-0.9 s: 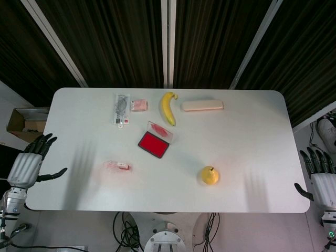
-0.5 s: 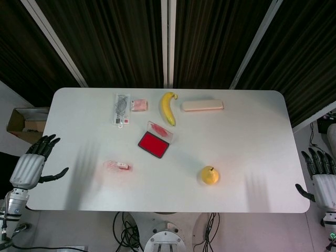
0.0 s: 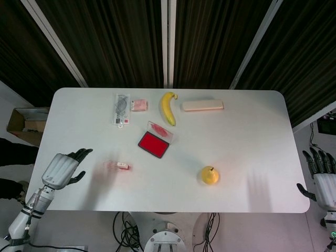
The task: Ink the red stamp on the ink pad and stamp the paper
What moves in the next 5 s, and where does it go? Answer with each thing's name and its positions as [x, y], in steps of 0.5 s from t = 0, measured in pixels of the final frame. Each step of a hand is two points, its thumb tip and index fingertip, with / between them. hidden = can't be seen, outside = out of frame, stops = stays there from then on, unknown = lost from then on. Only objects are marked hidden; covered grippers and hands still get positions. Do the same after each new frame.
small white and red stamp: [123, 166] [123, 166] [123, 166] [123, 166] [123, 166] [123, 166] [123, 165] [128, 158] [142, 149] [158, 142] [156, 142]
left robot hand: [85, 172]/[93, 150] [107, 170]/[115, 154] [119, 170]/[126, 156] [123, 170]/[128, 159] [123, 169]/[127, 161] [124, 168]/[127, 162] [125, 168]/[127, 162] [130, 161]/[131, 155] [144, 151]/[145, 144] [159, 144]/[161, 138] [159, 145]/[160, 138]
right robot hand: [297, 184]/[303, 151] [301, 185]/[307, 152] [301, 186]/[307, 153] [303, 186]/[310, 153] [304, 187]/[311, 154] [304, 187]/[310, 154] [303, 187]/[309, 154] [302, 187]/[309, 154] [303, 186]/[309, 154] [307, 186]/[315, 154] [304, 186]/[311, 153]

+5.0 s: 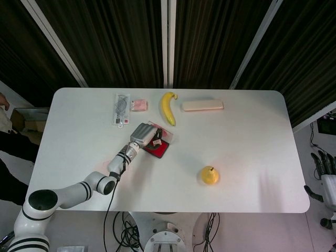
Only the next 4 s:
small white and red stamp: [156, 142] [142, 140] [120, 151] [110, 159] stops
left robot hand: [159, 145]/[160, 138] [144, 143]/[145, 136] [122, 153]/[122, 146] [111, 161]/[111, 154] [111, 161]/[111, 154] [112, 161]/[112, 154] [112, 160]/[114, 153] [112, 161]/[116, 150] [112, 163]/[118, 149]
right robot hand: [304, 186]/[311, 153] [301, 185]/[307, 152] [297, 184]/[302, 151] [296, 184]/[300, 152] [296, 184]/[301, 151] stops

